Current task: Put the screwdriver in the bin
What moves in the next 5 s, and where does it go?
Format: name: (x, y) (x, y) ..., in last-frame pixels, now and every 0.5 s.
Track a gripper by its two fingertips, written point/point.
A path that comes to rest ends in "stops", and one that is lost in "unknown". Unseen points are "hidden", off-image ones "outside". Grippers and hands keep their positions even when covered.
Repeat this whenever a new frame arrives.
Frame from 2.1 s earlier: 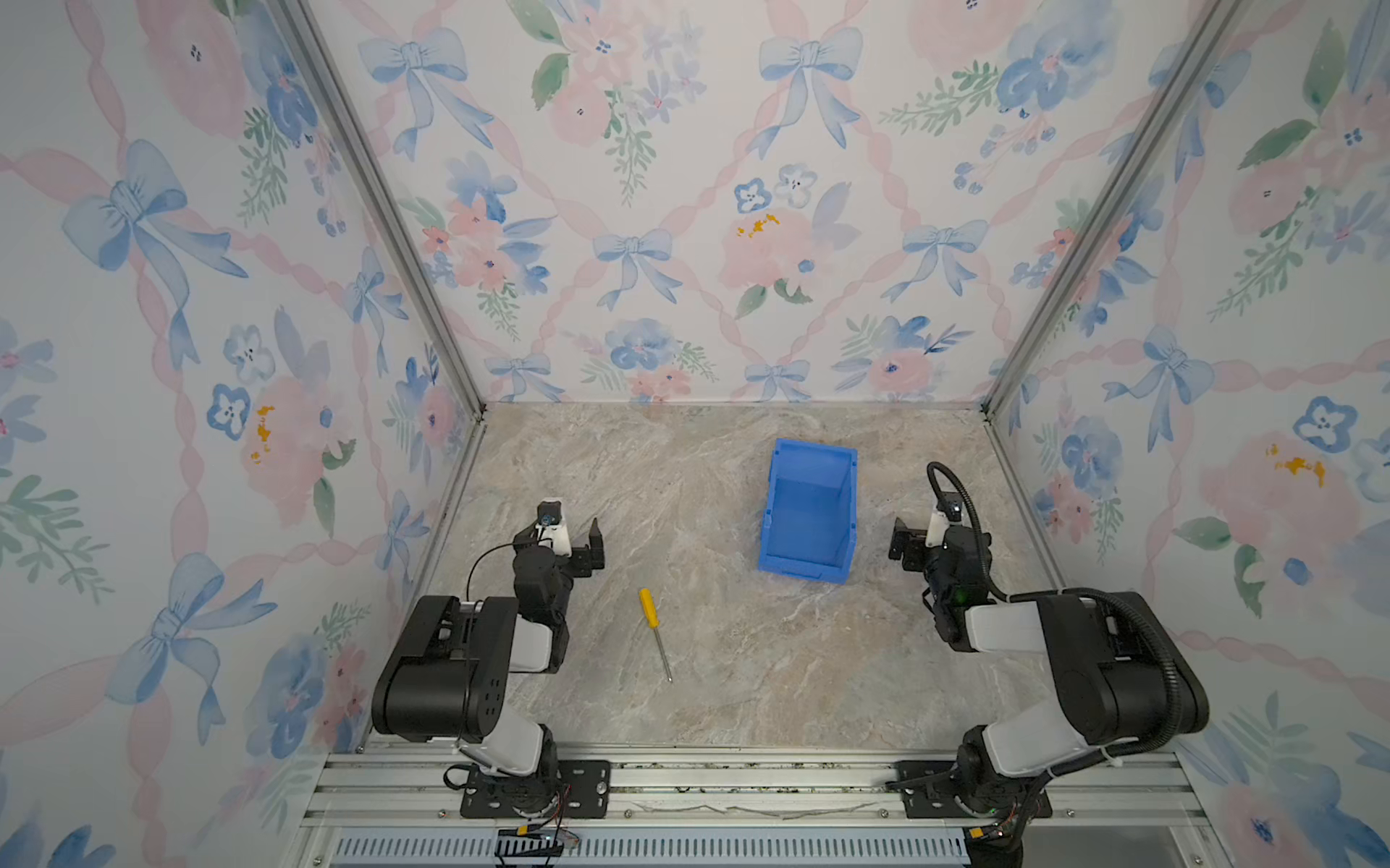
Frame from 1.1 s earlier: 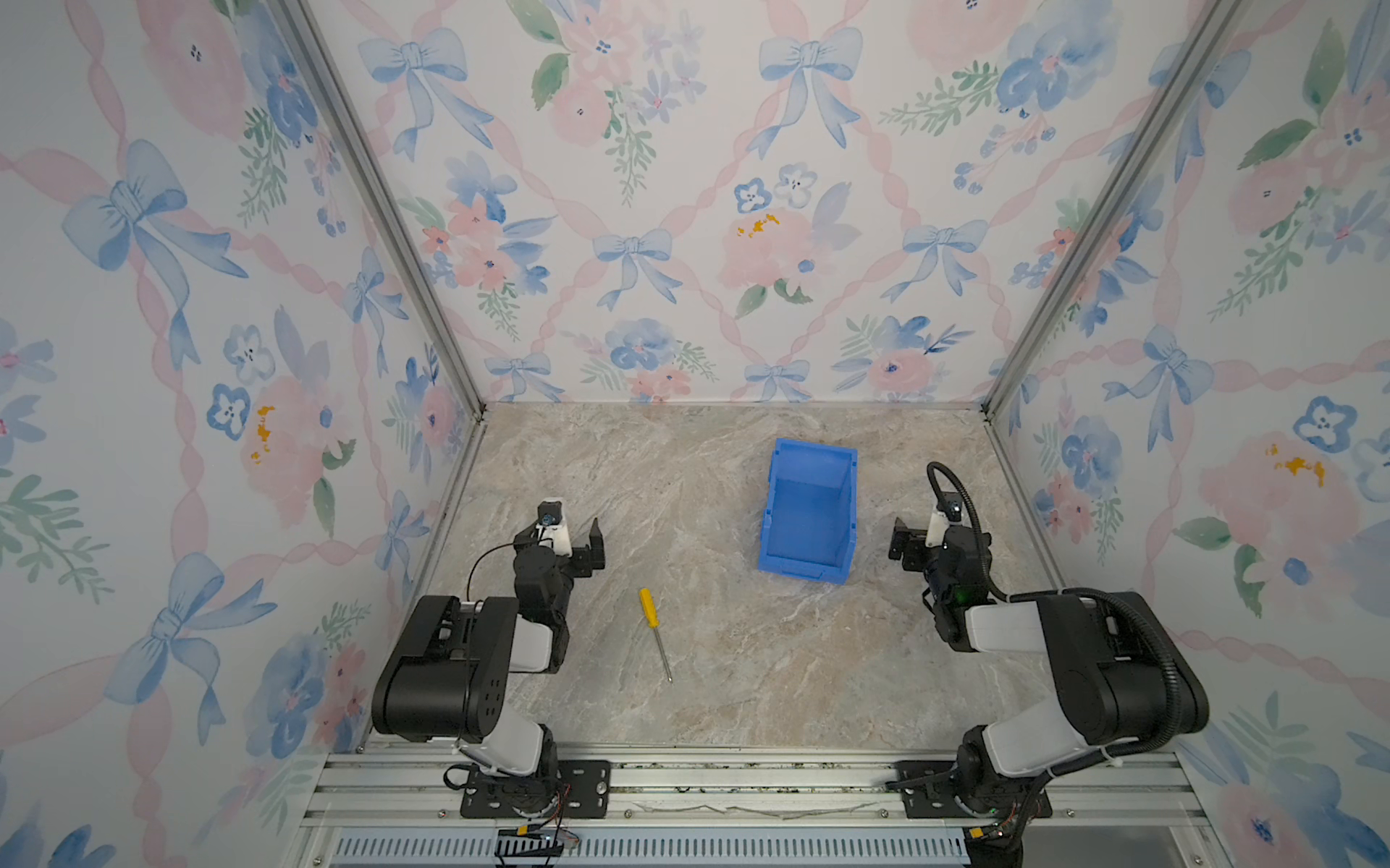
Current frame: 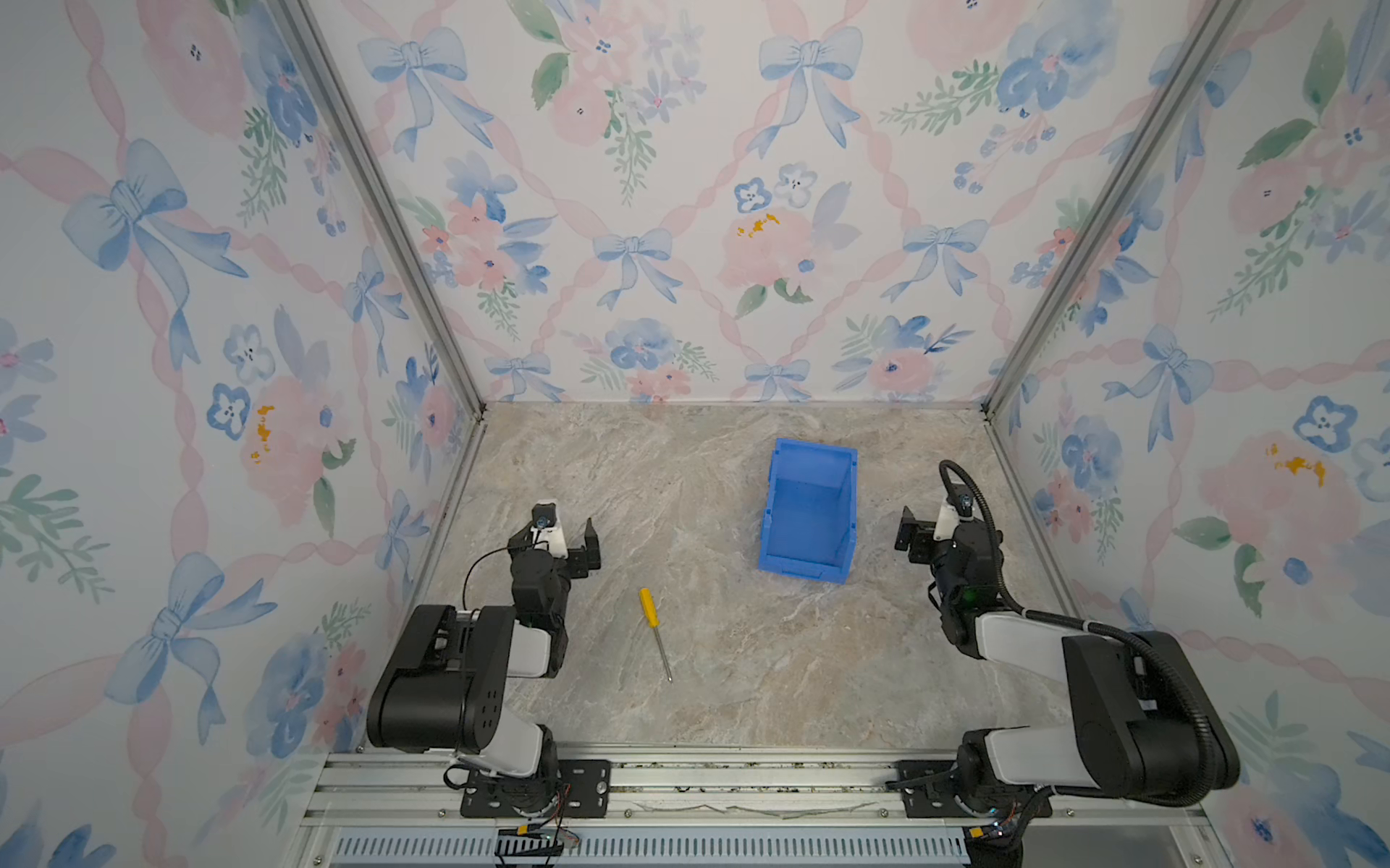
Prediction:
yellow-handled screwdriver: (656, 629) (656, 629) (656, 629) (656, 629) (656, 629) (656, 629) (656, 629) (656, 629) (655, 629) (660, 626) (696, 602)
robot's left gripper: (536, 525)/(590, 523) (529, 525)/(585, 520) (529, 509)/(586, 505) (561, 508)/(617, 502) (598, 548)/(652, 535) (609, 596)/(662, 579) (618, 617)/(664, 604) (627, 618)/(662, 609) (636, 613)/(654, 607) (645, 613)/(654, 610) (681, 581)/(689, 580)
robot's right gripper: (905, 510)/(960, 515) (913, 523)/(969, 529) (893, 513)/(954, 512) (902, 510)/(967, 516) (859, 509)/(920, 503) (841, 531)/(897, 518) (845, 542)/(901, 526) (846, 544)/(902, 528) (846, 545)/(902, 528) (848, 548)/(904, 531) (859, 553)/(917, 537)

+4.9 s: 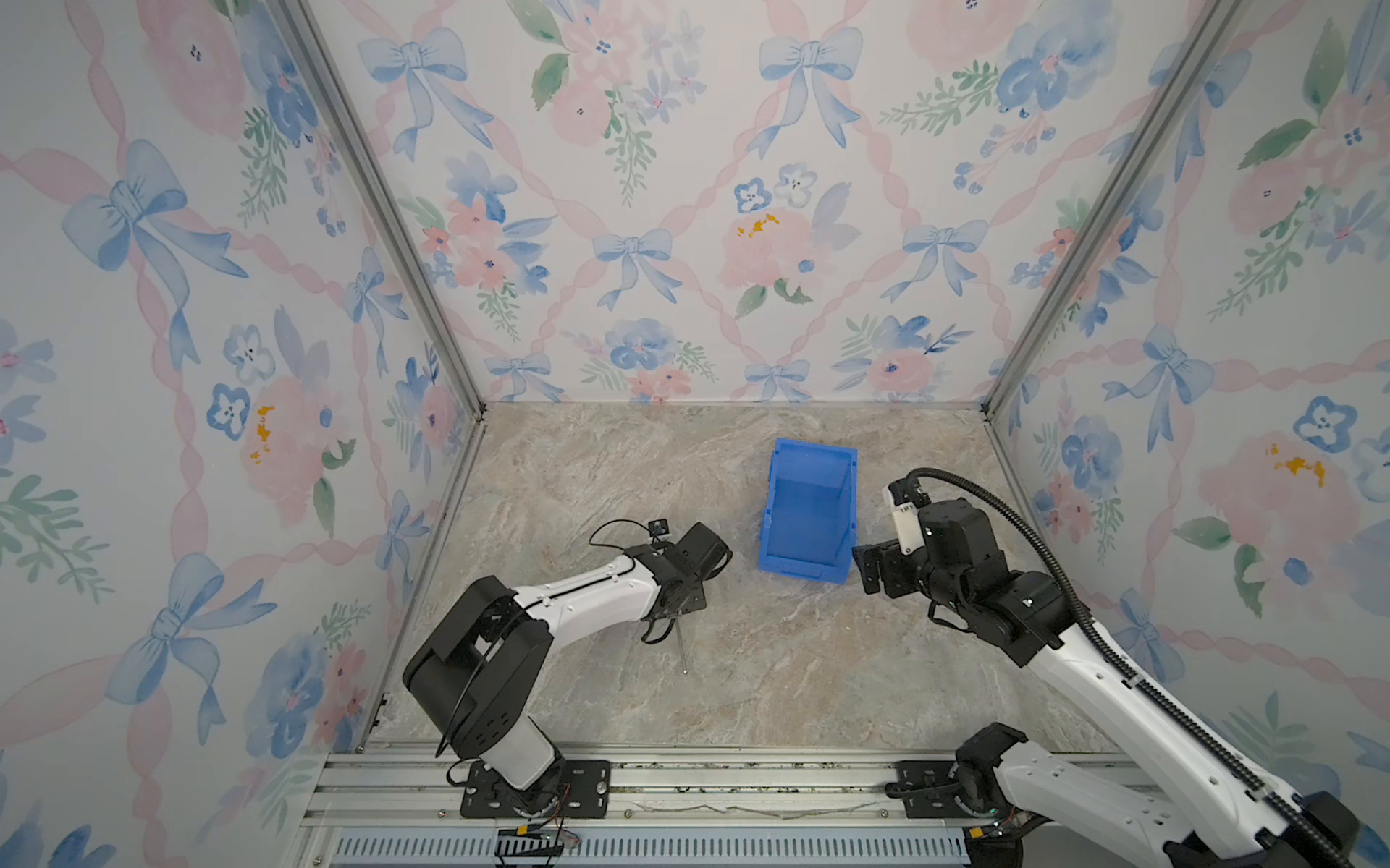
yellow-handled screwdriver: (678, 616) (745, 562) (801, 527) (817, 514) (805, 510) (804, 516) stops
robot's left gripper: (667, 598)/(675, 596) (739, 537)/(746, 537) (801, 502)/(808, 502) (815, 492)/(822, 492) (806, 491)/(812, 491) (802, 500)/(809, 500) (799, 509)/(808, 510) (796, 504)/(822, 506) (793, 486)/(839, 490) (781, 474)/(836, 484) (629, 499)/(684, 500)
robot's right gripper: (854, 551)/(911, 535) (883, 550)/(943, 540) (897, 557)/(958, 551) (898, 556)/(960, 551) (899, 556)/(960, 551) (900, 556)/(961, 551) (900, 557)/(962, 552) (906, 555)/(968, 551) (915, 552)/(979, 550) (926, 547)/(991, 552) (945, 552)/(1009, 570)

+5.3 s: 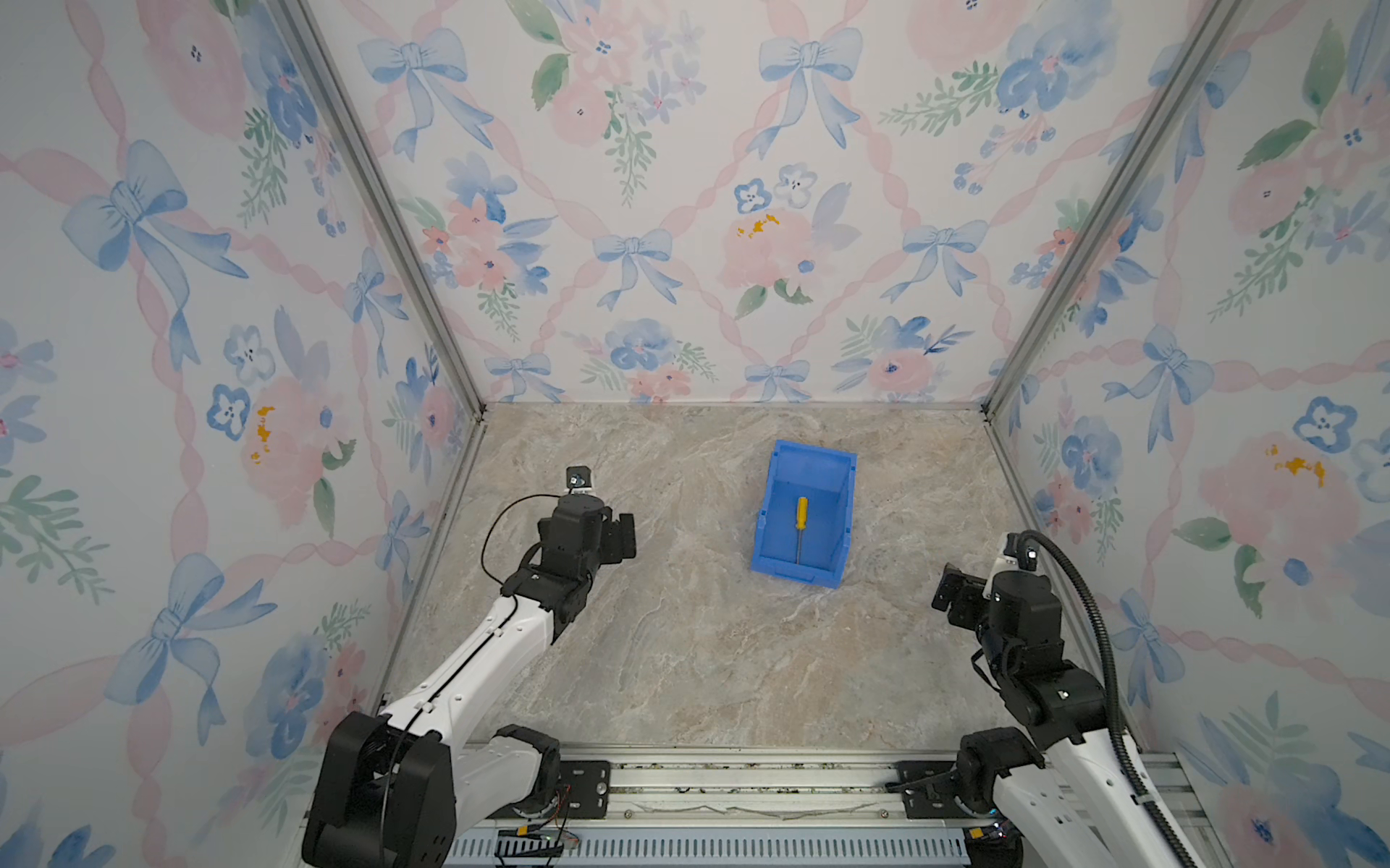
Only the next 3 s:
robot's left gripper: (568, 521)/(625, 518) (528, 551)/(584, 545) (520, 553)/(575, 543) (525, 535)/(579, 526) (540, 527)/(593, 525) stops
robot's right gripper: (947, 567)/(1011, 584) (931, 582)/(992, 595) (919, 560)/(977, 569) (908, 517)/(963, 524) stops

